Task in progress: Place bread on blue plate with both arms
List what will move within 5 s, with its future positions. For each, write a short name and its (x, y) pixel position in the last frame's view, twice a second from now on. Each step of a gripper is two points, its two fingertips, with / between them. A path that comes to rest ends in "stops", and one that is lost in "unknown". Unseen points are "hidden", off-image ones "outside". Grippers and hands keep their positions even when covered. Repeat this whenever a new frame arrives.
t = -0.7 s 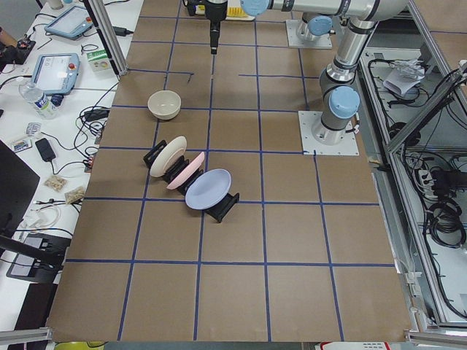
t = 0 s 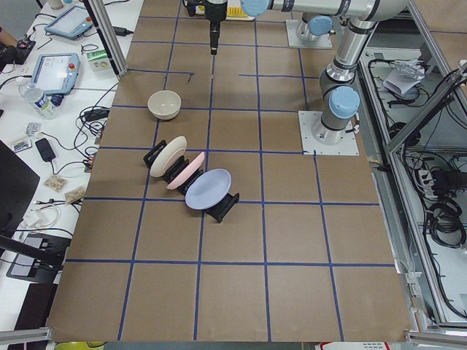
blue plate: (208, 189) (208, 189) (208, 189) (208, 189) (208, 189) (208, 189) (213, 188) (220, 175) (229, 142) (235, 109) (225, 90)
right gripper: (214, 55)/(214, 50) (215, 81)/(217, 77) (215, 108)/(220, 103) (218, 137)/(224, 131) (225, 172)/(232, 167) (233, 207)/(239, 202) (235, 203)/(239, 199) (238, 191)/(241, 188) (244, 162)/(247, 159) (248, 133)/(251, 130) (237, 110)/(239, 108)

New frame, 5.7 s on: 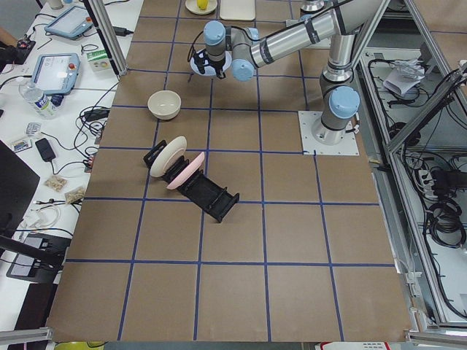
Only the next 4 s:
blue plate: (211, 62) (215, 72) stops
yellow ridged bread: hidden (223, 1) hidden hidden (217, 67) (218, 70) stops
left gripper: outside (217, 5)/(217, 1) (212, 23)/(212, 19) (208, 45)/(208, 40) (212, 70)/(212, 65) (212, 73)/(212, 68) (212, 75)/(212, 70) outside outside
right gripper: (221, 79)/(223, 77) (224, 87)/(226, 84) (220, 86)/(223, 83) (216, 81)/(219, 78) (216, 65)/(218, 61) (224, 58)/(225, 54) (231, 52)/(231, 48) stops

